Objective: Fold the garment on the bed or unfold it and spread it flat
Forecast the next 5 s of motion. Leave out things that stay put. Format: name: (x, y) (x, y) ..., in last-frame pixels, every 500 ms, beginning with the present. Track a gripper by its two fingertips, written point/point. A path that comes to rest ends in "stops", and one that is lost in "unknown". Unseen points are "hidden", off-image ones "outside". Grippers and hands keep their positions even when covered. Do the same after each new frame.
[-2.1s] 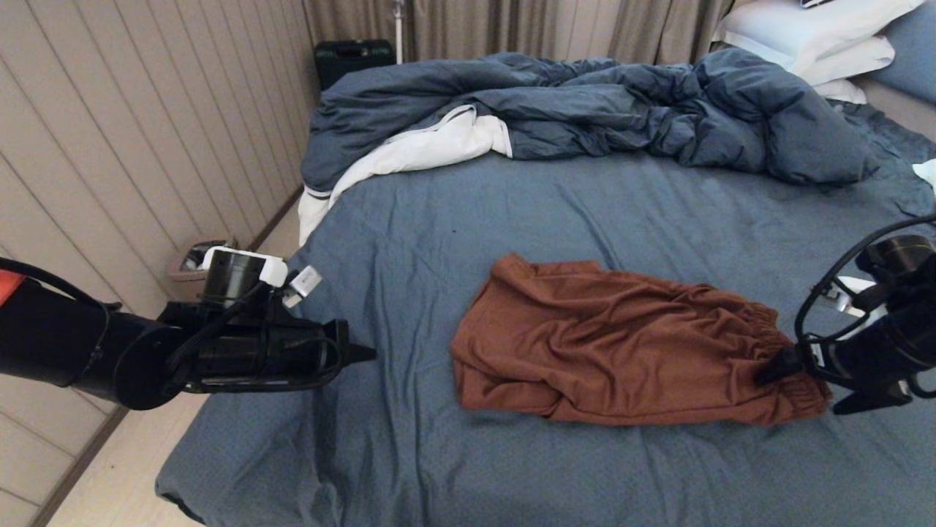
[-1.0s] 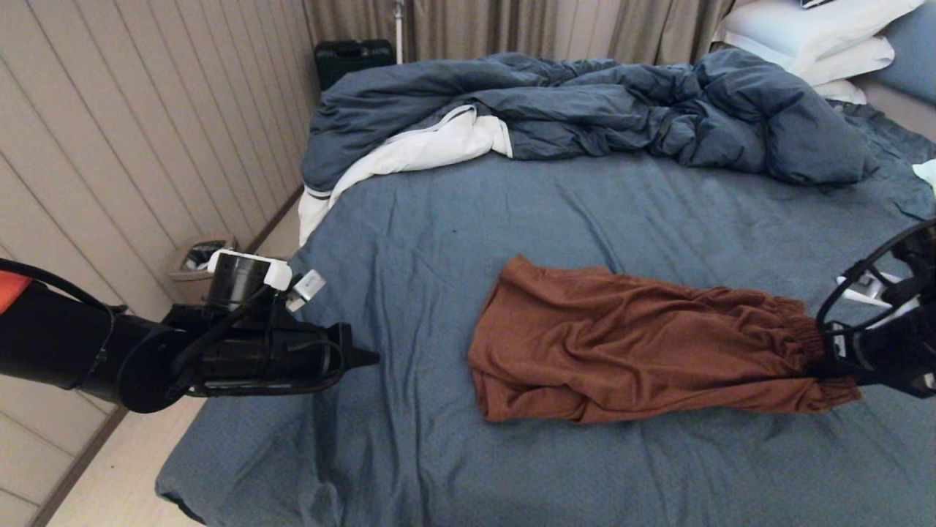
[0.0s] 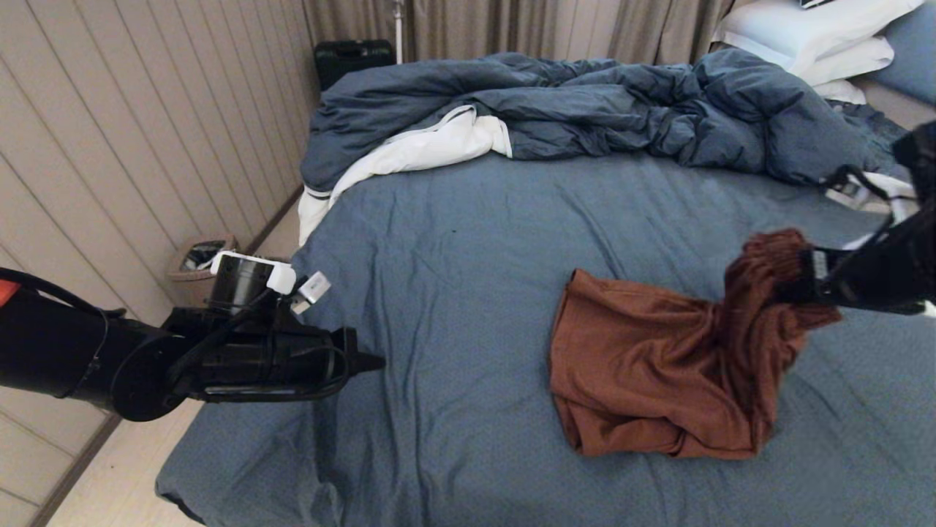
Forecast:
rust brown shorts: (686, 357) (636, 363) (620, 365) (616, 360) stops
robot's left gripper: (381, 374)/(382, 373) (382, 376)/(383, 376) (382, 380)/(383, 379) (382, 380)/(383, 379) (372, 353)/(373, 353) (208, 327)/(209, 326) outside outside outside outside outside
robot's right gripper: (779, 305)/(791, 306) (588, 315)/(598, 314) (552, 335)/(585, 330) (546, 304)/(603, 298) (605, 270)/(647, 268) (919, 324)/(922, 324) outside outside outside outside outside

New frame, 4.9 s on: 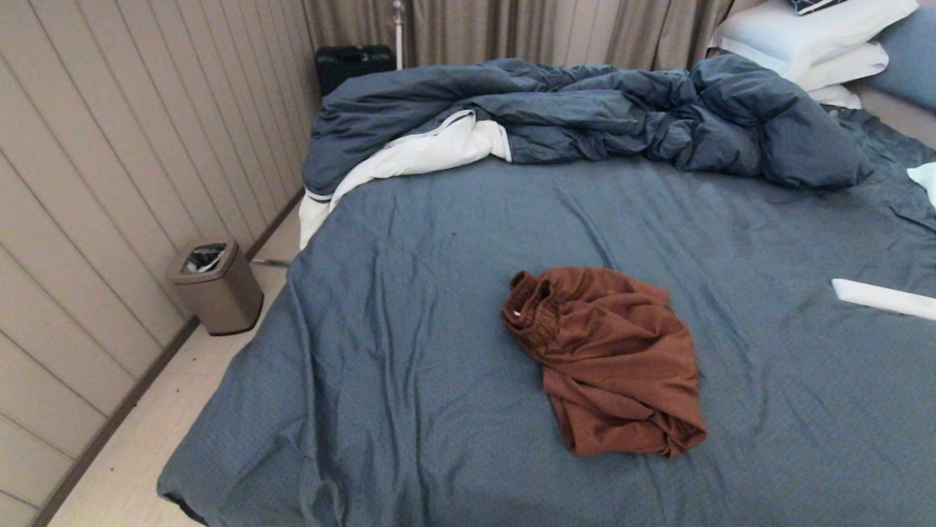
robot's right gripper: outside outside outside outside outside outside outside outside outside outside (765, 268)/(767, 268)

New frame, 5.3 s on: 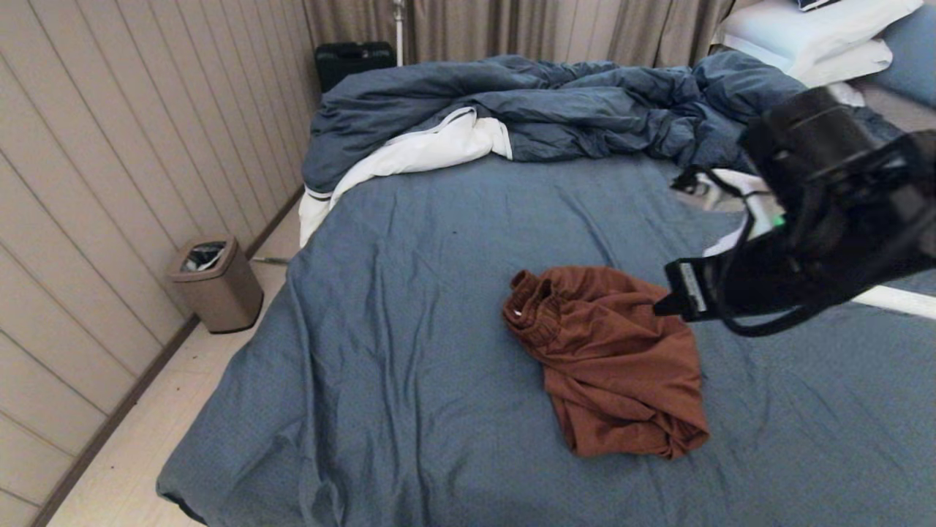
rust brown shorts: (611, 357) (611, 357) (611, 357) (611, 357) (611, 357) (610, 356) (607, 352) (604, 339) (605, 294) (605, 248) (690, 229)
robot's right gripper: (660, 315)/(662, 315) (590, 327)/(592, 326) (557, 314)/(559, 314) (528, 313)/(561, 300) (508, 332)/(559, 309) (512, 343)/(565, 316) (545, 325)/(553, 321) (508, 271)/(518, 269) (445, 235)/(457, 233) (530, 143)/(543, 141) (817, 42)/(834, 43)

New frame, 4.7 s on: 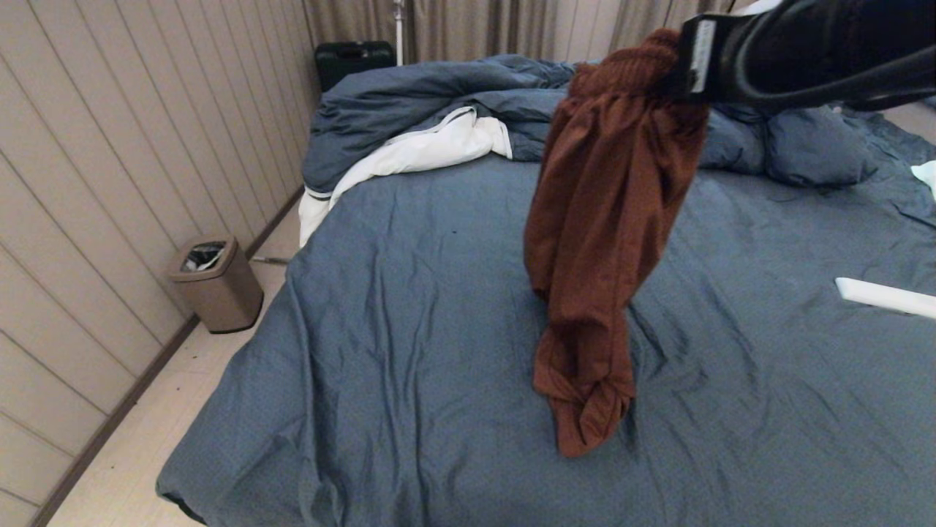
rust brown shorts: (605, 227) (763, 231) (842, 231) (700, 244) (596, 327) (557, 349) (528, 366) stops
robot's left gripper: outside outside outside outside outside outside outside outside outside outside (218, 360)/(219, 361)
robot's right gripper: (658, 90)/(673, 90) outside outside (673, 120)/(686, 119) (440, 243)/(451, 239) (376, 331)/(386, 325) (370, 347)/(396, 329) (352, 339)/(409, 302) (446, 226)/(473, 216) (684, 218)/(686, 217) (707, 264)/(709, 264)

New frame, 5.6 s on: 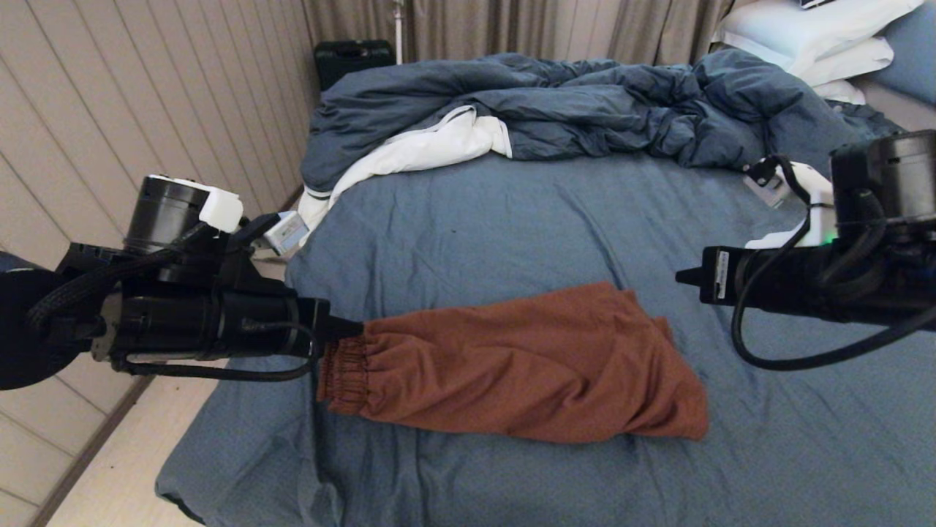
robot's left gripper: (336, 337)/(358, 339) (325, 338)/(374, 343) (326, 357)/(383, 364) (331, 359)/(393, 368) (336, 365)/(400, 376) (354, 364)/(382, 367) (370, 357)/(371, 357) stops
robot's right gripper: (678, 279)/(680, 279) (677, 284)/(680, 284) (671, 290)/(673, 290) (671, 290)/(674, 290) (676, 291)/(678, 291) (677, 290)/(679, 290) (663, 303)/(666, 303) (625, 307)/(662, 311) (607, 312)/(658, 318) (596, 310)/(652, 317) (587, 307)/(644, 314)

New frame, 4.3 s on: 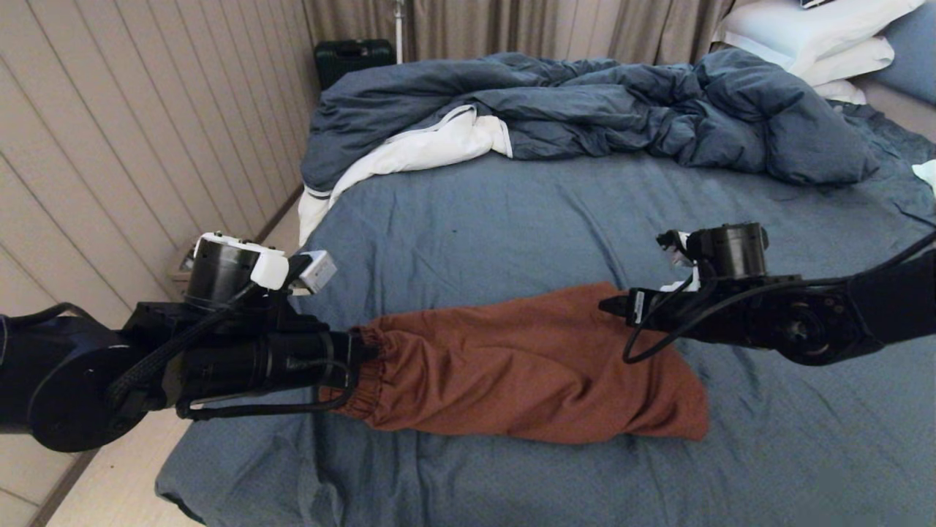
rust brown shorts: (525, 366) (525, 366) (525, 366) (525, 366) (525, 366) (532, 351) (526, 315) (525, 308) (553, 299) (554, 263) (556, 231)
robot's left gripper: (370, 362)/(372, 362) (372, 364)/(373, 364) (374, 359)/(375, 359) (374, 359)/(376, 359) (374, 359)/(376, 359) (373, 341)/(375, 341) (353, 281)/(355, 281) (317, 281)/(319, 280) (328, 251)/(330, 251) (271, 161)/(273, 160) (217, 90)/(218, 88)
robot's right gripper: (601, 309)/(655, 316) (589, 310)/(646, 317) (582, 308)/(638, 315) (585, 307)/(631, 313) (606, 308)/(609, 309) (620, 272)/(622, 273) (651, 232)/(654, 233) (680, 232)/(683, 232) (703, 198)/(707, 199) (762, 111)/(766, 112) (863, 31)/(865, 34)

